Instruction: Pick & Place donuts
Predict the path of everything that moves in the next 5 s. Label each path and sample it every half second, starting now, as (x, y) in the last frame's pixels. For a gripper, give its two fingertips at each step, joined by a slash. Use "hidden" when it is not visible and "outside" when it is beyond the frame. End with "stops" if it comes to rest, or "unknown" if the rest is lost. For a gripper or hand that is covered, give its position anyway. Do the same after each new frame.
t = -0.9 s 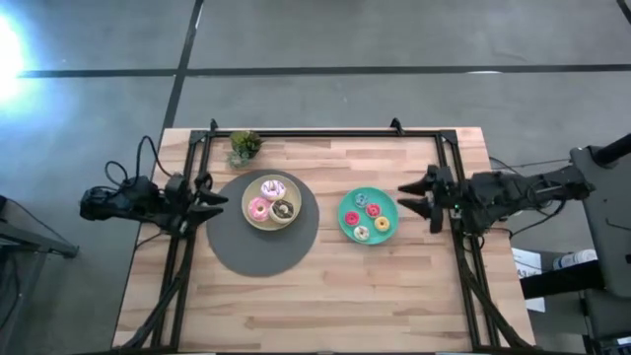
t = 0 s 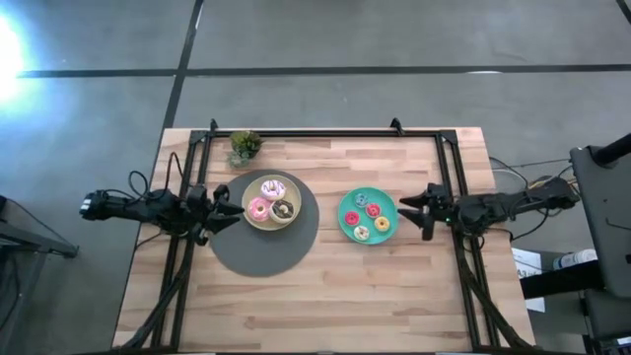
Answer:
robot's left gripper: (245, 212)/(243, 218) (245, 209)/(243, 215) (245, 195)/(245, 201) (245, 189)/(244, 194) (247, 192)/(247, 198) (248, 194)/(249, 202) stops
robot's right gripper: (397, 210)/(399, 201) (398, 206)/(399, 197) (405, 178)/(408, 172) (405, 175)/(408, 170) (405, 175)/(408, 170) (405, 175)/(408, 170) (405, 175)/(408, 170) (401, 202)/(401, 190) (401, 218)/(399, 204) stops

